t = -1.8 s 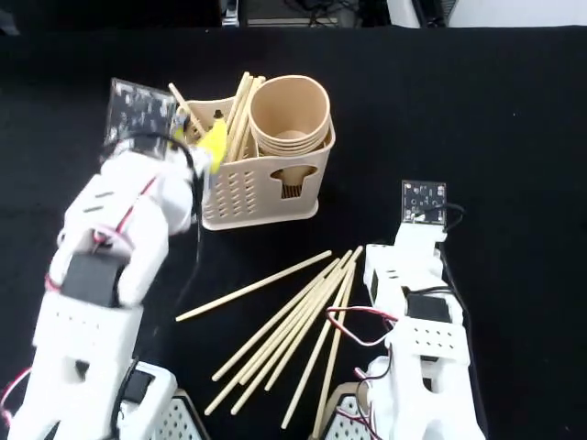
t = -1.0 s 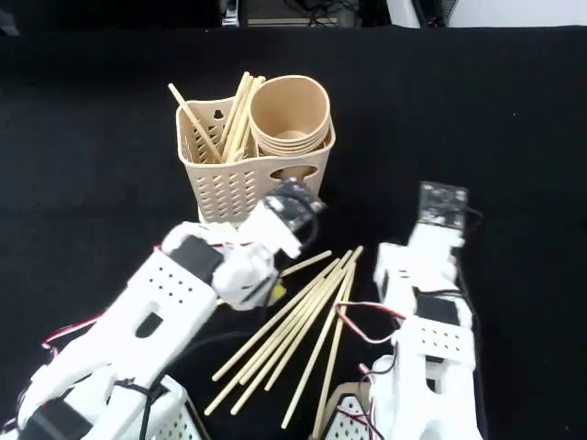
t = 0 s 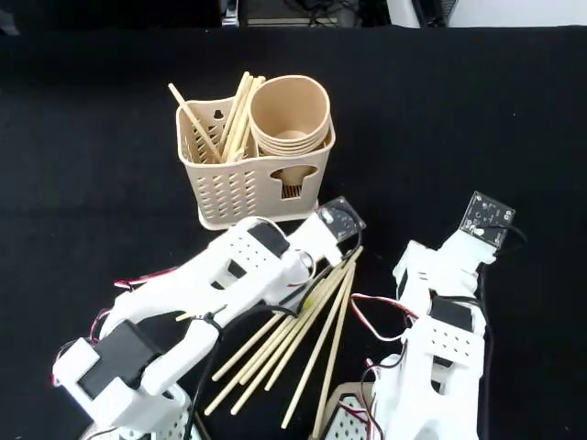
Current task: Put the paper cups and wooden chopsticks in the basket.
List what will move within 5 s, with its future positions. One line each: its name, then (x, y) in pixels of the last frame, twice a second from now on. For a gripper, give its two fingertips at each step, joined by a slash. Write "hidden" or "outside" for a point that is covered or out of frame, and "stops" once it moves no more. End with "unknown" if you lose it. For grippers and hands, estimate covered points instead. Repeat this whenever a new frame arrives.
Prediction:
wooden chopstick: (276, 319) (273, 317) (267, 309) (260, 300) stops
wooden chopstick: (267, 345) (263, 339) (253, 331) (242, 322) stops
wooden chopstick: (296, 316) (293, 313) (289, 312) (286, 310) stops
wooden chopstick: (315, 318) (316, 320) (321, 323) (326, 327) stops
left gripper: (287, 293)/(307, 310) (291, 297)/(307, 313) (281, 297)/(293, 309) (271, 296)/(280, 306) (264, 288)/(274, 298) (265, 280)/(278, 293) (263, 281)/(275, 294) (264, 278)/(277, 291) (271, 288)/(282, 302) (267, 286)/(279, 301) (264, 285)/(277, 300)

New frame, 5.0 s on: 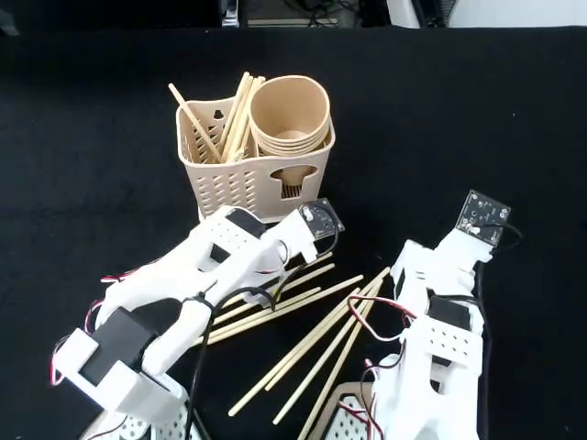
left gripper: (264, 285)/(277, 300) (269, 290)/(279, 305) (272, 292)/(281, 308) (270, 290)/(278, 303) (267, 288)/(274, 299) (266, 287)/(276, 301) (262, 282)/(274, 295) (265, 286)/(275, 301) (259, 291)/(268, 308) (249, 294)/(258, 312) (273, 295)/(281, 310)

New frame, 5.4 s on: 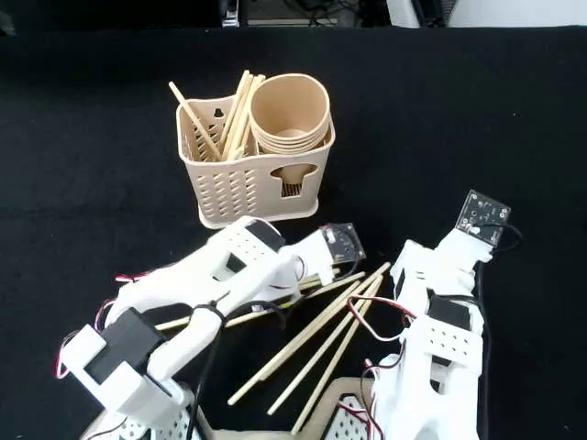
wooden chopstick: (239, 304) (236, 303) (209, 301) (202, 288) (182, 228) (144, 112) (182, 119) (221, 126) (237, 129) stops
left gripper: (275, 292)/(281, 305) (276, 291)/(280, 299) (248, 286)/(251, 293) (240, 274)/(244, 281) (205, 213)/(212, 219) (128, 94)/(141, 99) (151, 97)/(174, 98) (175, 100)/(208, 97) (150, 144)/(185, 143) (118, 223)/(147, 223) (144, 271)/(169, 272)
right gripper: (411, 286)/(421, 291) (411, 286)/(421, 291) (411, 286)/(421, 291) (411, 286)/(421, 291) (410, 285)/(420, 290) (405, 283)/(416, 288) (406, 282)/(416, 287) (406, 281)/(416, 286) (403, 280)/(413, 284) (385, 286)/(395, 284) (355, 300)/(358, 286)

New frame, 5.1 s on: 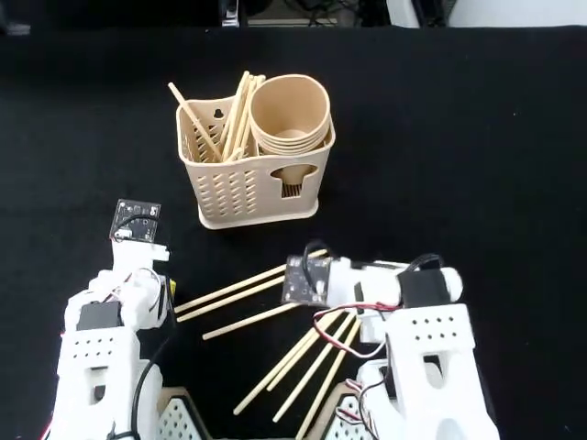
wooden chopstick: (283, 307) (283, 307) (283, 307) (283, 307) (282, 305) (280, 309) (280, 309) (280, 309) (279, 308) (275, 297) (268, 267)
wooden chopstick: (297, 347) (297, 347) (297, 347) (297, 347) (298, 349) (301, 353) (301, 353) (301, 353) (300, 355) (296, 366) (296, 366)
wooden chopstick: (327, 326) (327, 326) (327, 326) (327, 326) (327, 327) (330, 331) (330, 331) (330, 331) (331, 333) (334, 340) (333, 341)
left gripper: (149, 280)/(173, 282) (149, 280)/(173, 282) (149, 280)/(173, 282) (149, 280)/(173, 282) (149, 280)/(173, 282) (149, 280)/(173, 282) (149, 280)/(173, 282) (149, 280)/(173, 282) (149, 280)/(173, 282) (145, 279)/(170, 281) (129, 273)/(154, 272)
right gripper: (349, 302)/(351, 287) (334, 318)/(334, 298) (318, 319)/(317, 297) (310, 318)/(309, 295) (302, 306)/(300, 286) (302, 306)/(299, 285) (297, 300)/(295, 279) (296, 303)/(294, 281) (295, 309)/(293, 289) (293, 301)/(293, 293) (289, 272)/(290, 264)

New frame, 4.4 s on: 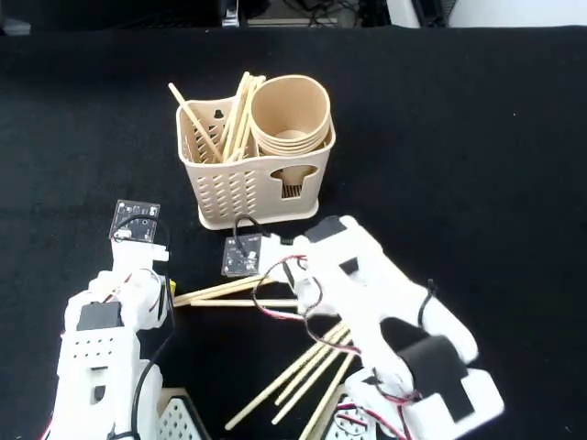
wooden chopstick: (276, 303) (270, 273) (255, 173) (213, 87) (185, 99) (197, 132) (202, 145) stops
left gripper: (149, 280)/(173, 282) (132, 274)/(157, 274) (127, 271)/(151, 270) stops
right gripper: (293, 307)/(293, 299) (290, 278)/(290, 270) (268, 187)/(274, 180) (214, 105)/(225, 98) (184, 110)/(199, 97) (207, 153)/(230, 129) (225, 204)/(245, 177) (241, 261)/(248, 237) (251, 295)/(250, 275) (252, 295)/(251, 281) (254, 285)/(253, 277)

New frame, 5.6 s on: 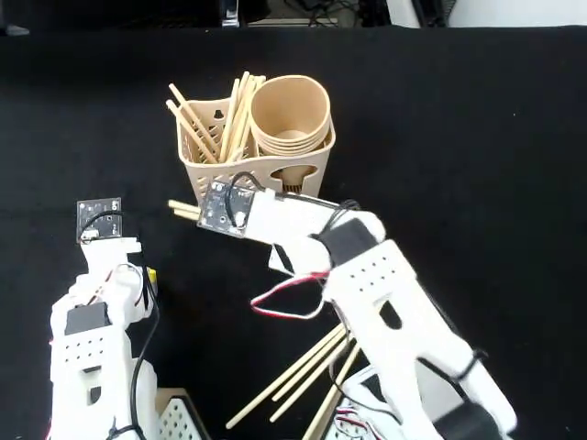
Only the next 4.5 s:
wooden chopstick: (261, 228) (234, 192) (190, 122) (172, 77) (193, 115) (203, 139) stops
wooden chopstick: (266, 234) (241, 202) (197, 132) (174, 84) (194, 122) (203, 145) stops
wooden chopstick: (296, 366) (296, 366) (296, 366) (296, 366) (296, 366) (296, 366) (296, 366) (296, 366) (291, 361) (289, 355)
wooden chopstick: (331, 356) (331, 356) (331, 356) (331, 356) (331, 356) (331, 356) (331, 356) (331, 356) (330, 355) (318, 345)
wooden chopstick: (345, 368) (345, 368) (345, 368) (345, 368) (345, 368) (345, 368) (345, 368) (345, 368) (336, 360) (336, 351)
right gripper: (257, 233)/(259, 225) (231, 199)/(234, 191) (188, 132)/(197, 122) (170, 91)/(182, 80) (195, 101)/(216, 80) (283, 148)/(316, 127) (340, 218)/(374, 207) (351, 287)/(380, 280) (348, 303)/(373, 293) (344, 291)/(357, 284)

